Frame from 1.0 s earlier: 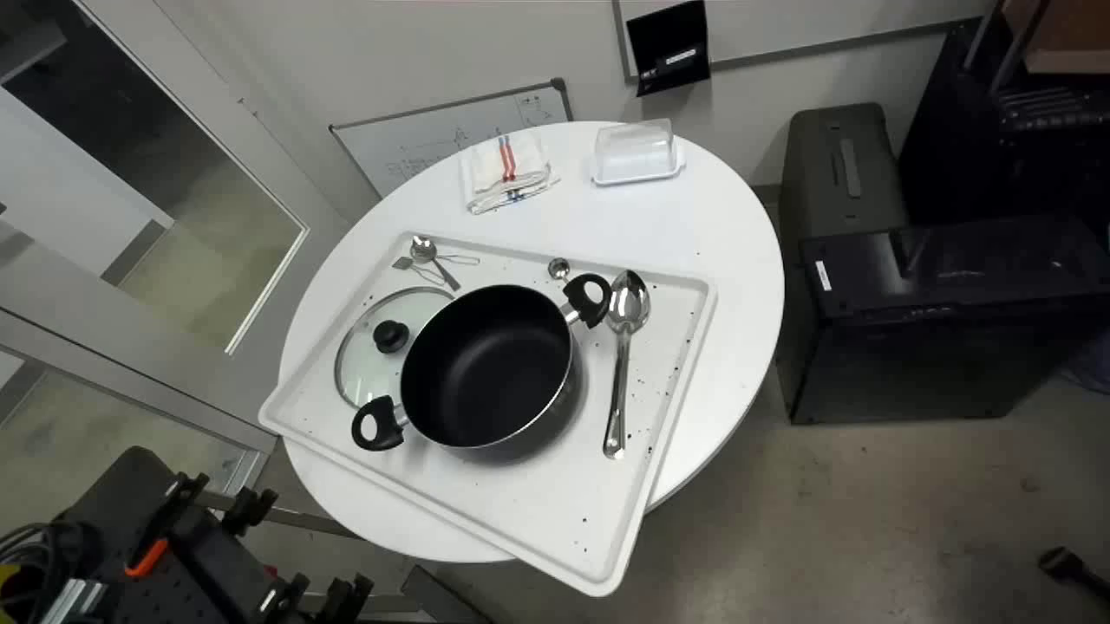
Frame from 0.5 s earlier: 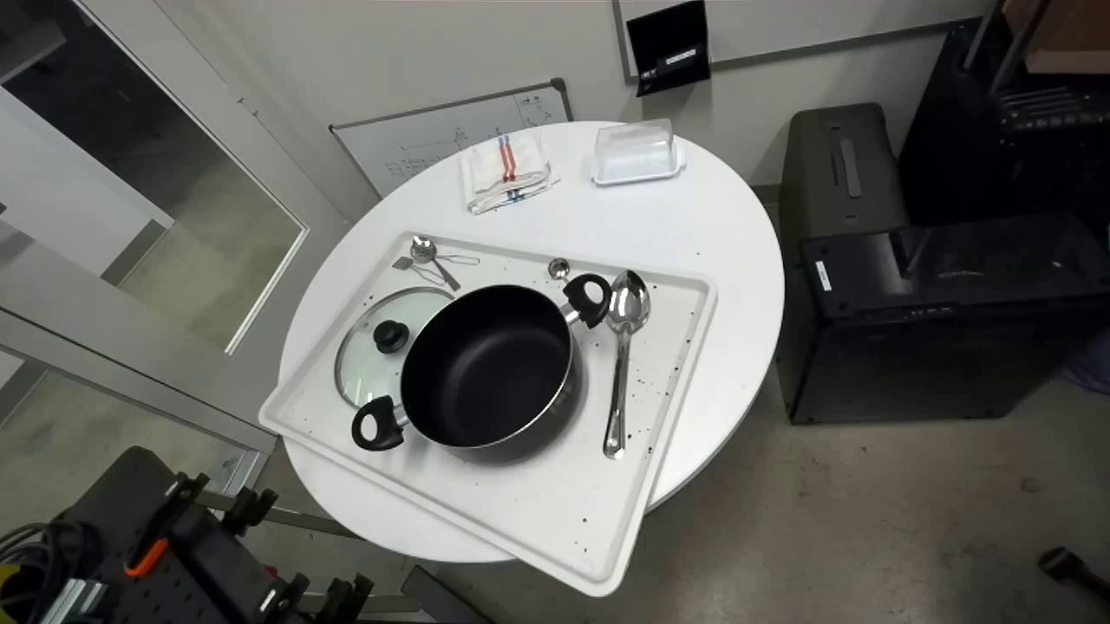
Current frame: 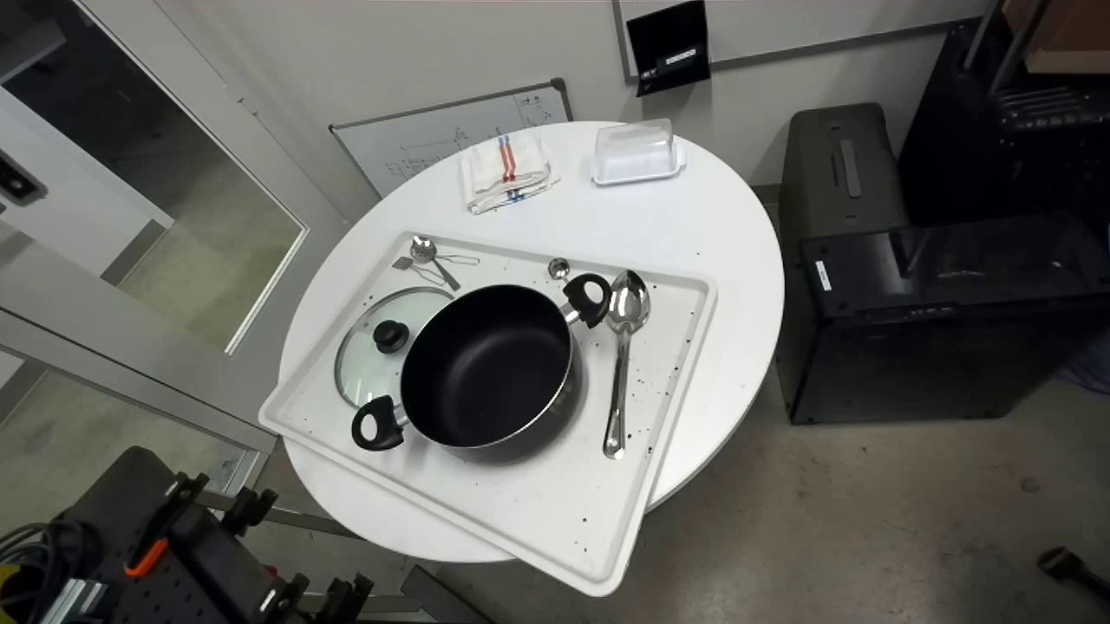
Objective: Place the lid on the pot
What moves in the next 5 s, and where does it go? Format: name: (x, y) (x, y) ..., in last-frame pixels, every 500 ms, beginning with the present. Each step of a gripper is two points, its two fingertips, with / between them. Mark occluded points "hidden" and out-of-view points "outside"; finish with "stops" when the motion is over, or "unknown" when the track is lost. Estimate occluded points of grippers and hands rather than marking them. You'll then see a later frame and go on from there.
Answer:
glass lid with black knob: (397, 350) (397, 350) (397, 350) (397, 350) (397, 350) (397, 350) (397, 350) (397, 350) (396, 349) (387, 339) (360, 322)
gripper: (38, 196)/(17, 179) (187, 248)/(149, 232) (274, 287)/(233, 278) (332, 307)/(290, 303) (374, 326)/(333, 320) (394, 328)/(355, 324) (400, 336)/(362, 331) (400, 343)/(373, 340) (399, 341)/(379, 339) (391, 336)/(370, 334) (360, 312)/(338, 311)

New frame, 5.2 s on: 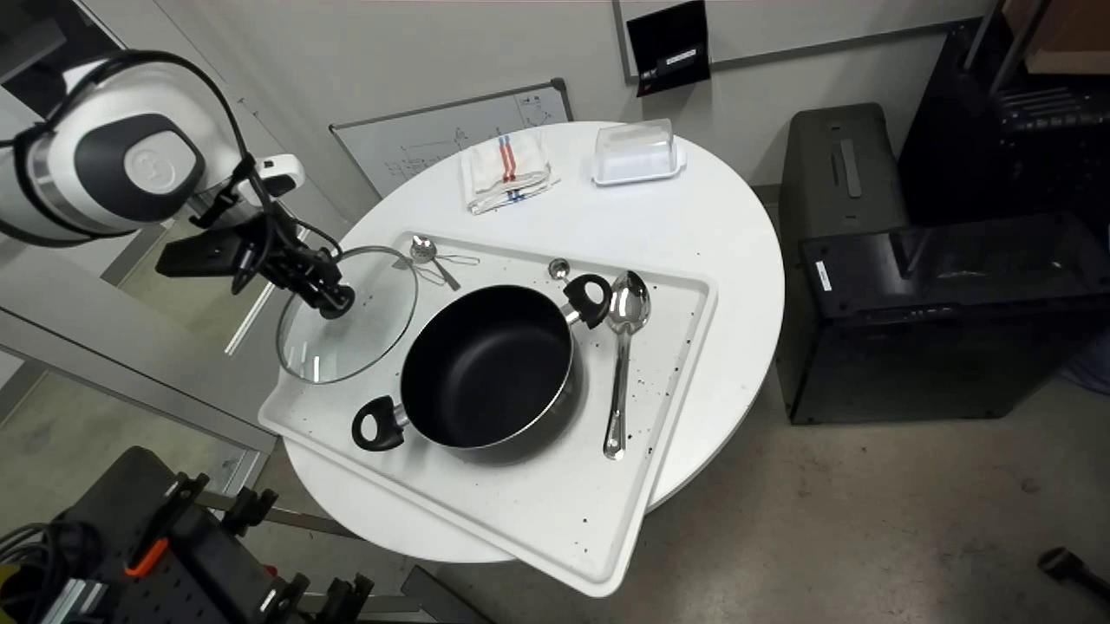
glass lid with black knob: (347, 314) (346, 322) (390, 341) (427, 359) (449, 362) (465, 361) (480, 359) stops
gripper: (345, 305)/(323, 305) (341, 310)/(319, 309) (384, 332)/(363, 323) (421, 355)/(402, 339) (442, 361)/(425, 341) (457, 359)/(441, 339) (470, 357)/(454, 337) stops

